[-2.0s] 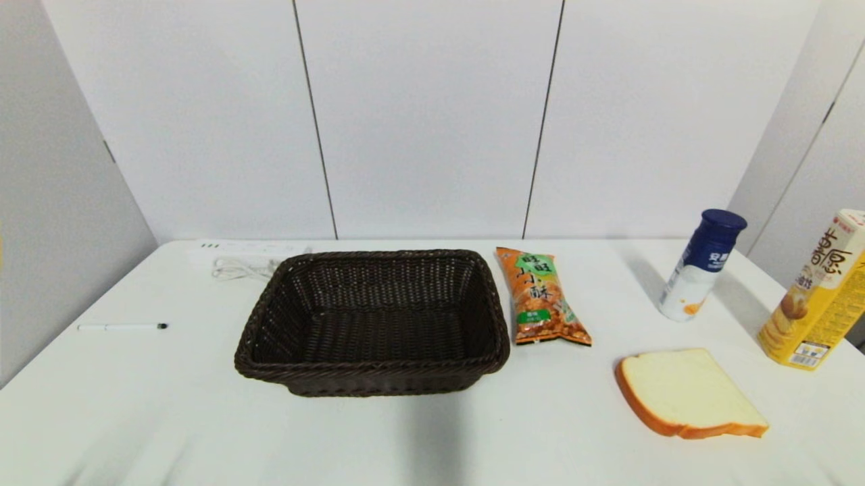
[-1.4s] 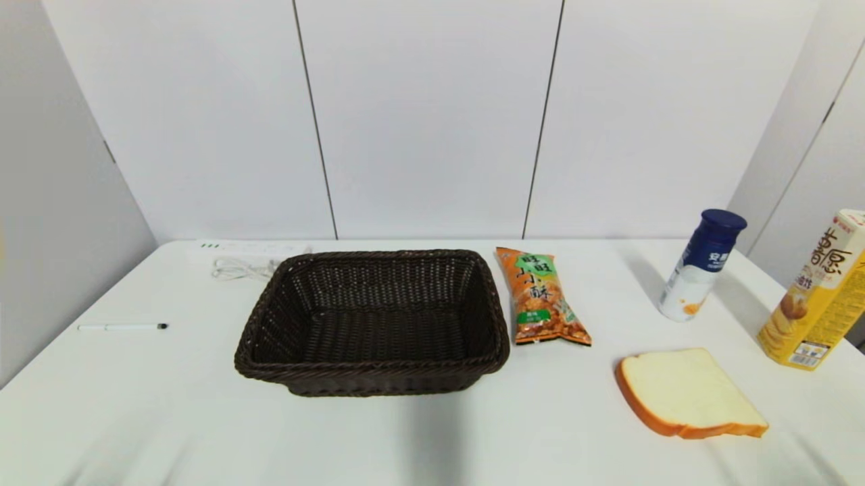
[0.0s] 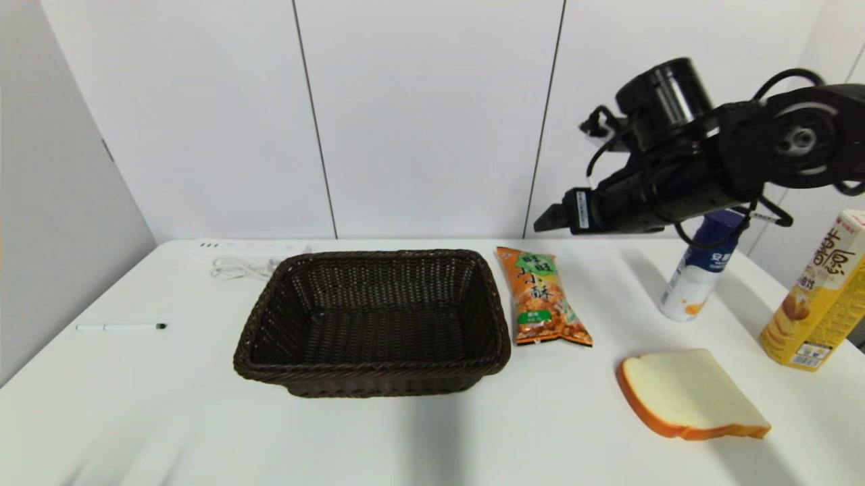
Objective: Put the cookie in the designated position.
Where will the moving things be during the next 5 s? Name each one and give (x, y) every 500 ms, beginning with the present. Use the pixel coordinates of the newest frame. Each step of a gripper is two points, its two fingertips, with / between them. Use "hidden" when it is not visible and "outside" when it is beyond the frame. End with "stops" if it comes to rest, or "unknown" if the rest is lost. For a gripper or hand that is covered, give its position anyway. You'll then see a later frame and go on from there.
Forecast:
orange snack bag: (542, 296) (542, 296) (542, 294) (543, 292) (567, 272) (603, 244) (600, 163) (547, 143) (510, 265) (476, 393) (451, 457)
robot's right gripper: (539, 233)/(600, 230) (523, 301)/(582, 294) (517, 311)/(573, 303) (523, 305)/(552, 300) (536, 301)/(550, 298) (587, 257)/(600, 252) (589, 183)/(599, 177) (535, 169)/(540, 158) (488, 298)/(489, 277) (491, 442)/(486, 405) outside/(462, 450)

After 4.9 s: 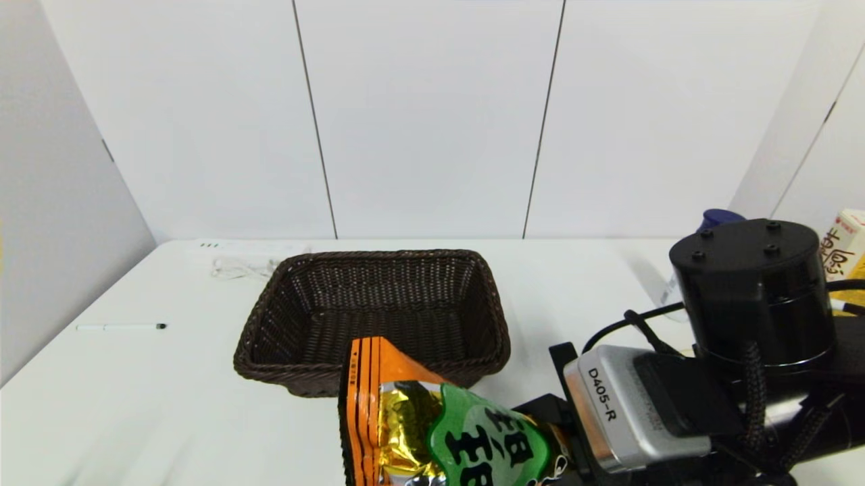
orange snack bag: (457, 460) (412, 436) (359, 423) (329, 454) stops
robot's right gripper: outside/(468, 451) (431, 468)/(428, 434) (394, 448)/(393, 409) (389, 468)/(386, 387) outside/(469, 423) outside/(620, 403) (685, 339)/(762, 295) (793, 260)/outside outside outside outside

